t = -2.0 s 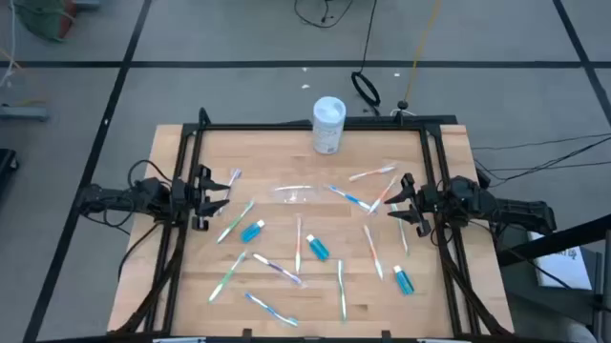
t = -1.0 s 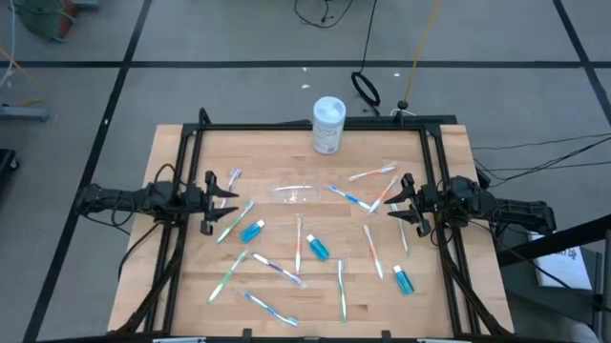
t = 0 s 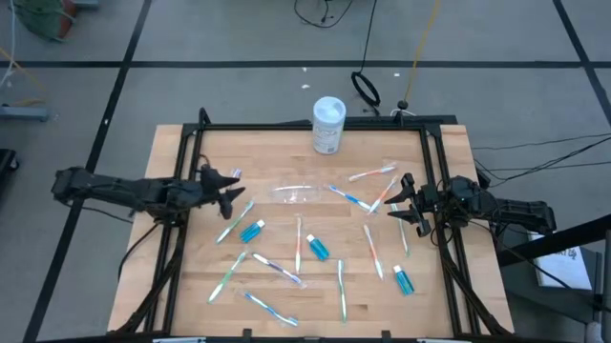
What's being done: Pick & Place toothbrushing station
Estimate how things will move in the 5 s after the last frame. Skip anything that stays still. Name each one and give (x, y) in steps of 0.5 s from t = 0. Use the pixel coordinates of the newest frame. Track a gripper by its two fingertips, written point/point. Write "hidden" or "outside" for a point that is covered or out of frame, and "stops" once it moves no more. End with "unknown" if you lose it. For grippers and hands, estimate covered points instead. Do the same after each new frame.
purple and white toothbrush: (228, 191) (228, 191) (228, 191) (228, 191) (229, 190) (231, 189) (232, 187) (231, 186) (246, 184) (265, 165) (280, 165)
robot's left gripper: (241, 179)/(247, 187) (231, 175)/(239, 180) (228, 173)/(237, 177) (226, 176)/(235, 179) (228, 178)/(236, 182) (241, 169)/(248, 173) (234, 174)/(242, 178) (235, 178)/(237, 179) (255, 173)/(255, 174) (275, 155)/(275, 156) (288, 157)/(288, 157)

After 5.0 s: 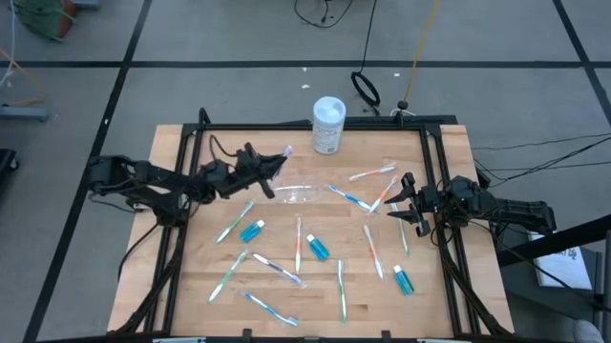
purple and white toothbrush: (280, 165) (287, 167) (283, 170) (279, 174) stops
robot's left gripper: (288, 157)/(288, 157) (295, 160)/(296, 161) (287, 166)/(289, 167) (288, 167)/(290, 169) (274, 167)/(280, 172) (275, 180)/(279, 186) (273, 210)/(274, 215) (267, 230)/(267, 235) (266, 229)/(267, 234) (267, 226)/(267, 231) (263, 220)/(265, 231)

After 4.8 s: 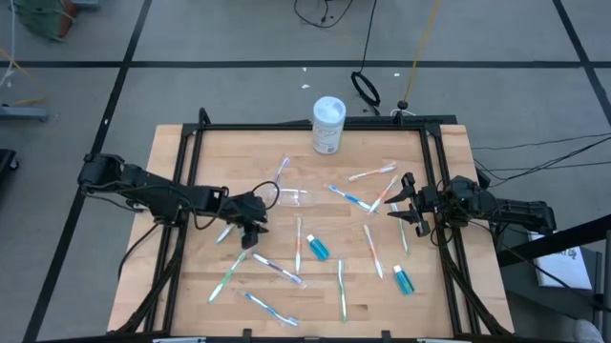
small blue mouthwash bottle: (252, 232) (253, 230) (255, 229) (272, 212) (285, 192) hidden hidden hidden hidden (277, 191) (277, 191)
robot's left gripper: (267, 222)/(268, 231) (256, 222)/(258, 232) (259, 224)/(261, 230) (285, 212)/(286, 218) (294, 179)/(298, 185) (298, 180)/(301, 185) (297, 180)/(302, 188) (297, 176)/(302, 184) (281, 194)/(285, 203) (280, 188)/(284, 197) (280, 182)/(285, 190)

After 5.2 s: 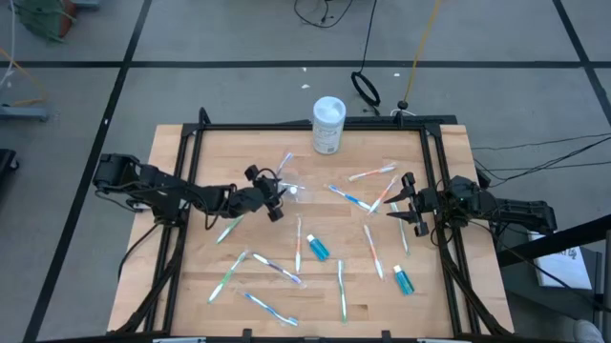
purple and white toothbrush: (277, 172) (277, 172) (274, 169) (273, 166) (271, 163) (268, 161) (267, 160) (267, 160) hidden hidden hidden
robot's left gripper: (282, 179)/(287, 188) (290, 185)/(294, 194) (294, 184)/(297, 193) (289, 174)/(294, 182) (286, 169)/(291, 177) (283, 167)/(289, 174) (272, 155)/(279, 162) (283, 170)/(284, 179) (281, 166)/(278, 175) (283, 172)/(278, 180) (286, 177)/(281, 185)

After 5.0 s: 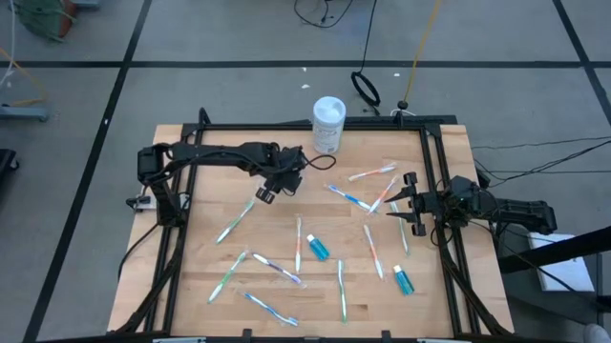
small blue mouthwash bottle: hidden hidden hidden hidden hidden (300, 189) (301, 187) (301, 182) stops
robot's left gripper: (286, 177)/(281, 185) (291, 179)/(287, 187) (292, 182)/(289, 188) (291, 183)/(289, 187) (295, 180)/(292, 189) (304, 182)/(301, 191) (305, 185)/(304, 190) (304, 176)/(303, 182) (305, 170)/(306, 176) (298, 170)/(301, 175) (300, 173)/(303, 178)

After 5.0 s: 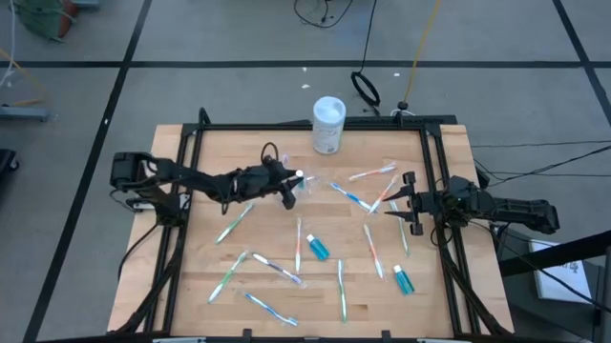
robot's left gripper: (300, 173)/(303, 178) (297, 175)/(300, 180) (295, 177)/(299, 182) (294, 175)/(300, 184) (289, 165)/(295, 175) (274, 150)/(280, 163) (275, 149)/(281, 162) (275, 148)/(281, 161) (275, 149)/(281, 162) (275, 152)/(280, 165) (274, 155)/(279, 168)
robot's right gripper: (384, 212)/(383, 202) (383, 209)/(382, 198) (383, 209)/(382, 198) (383, 209)/(382, 198) (383, 208)/(383, 198) (376, 198)/(377, 189) (358, 193)/(360, 185) (359, 186)/(361, 179) (357, 179)/(359, 172) (354, 176)/(356, 169) (357, 173)/(359, 169)

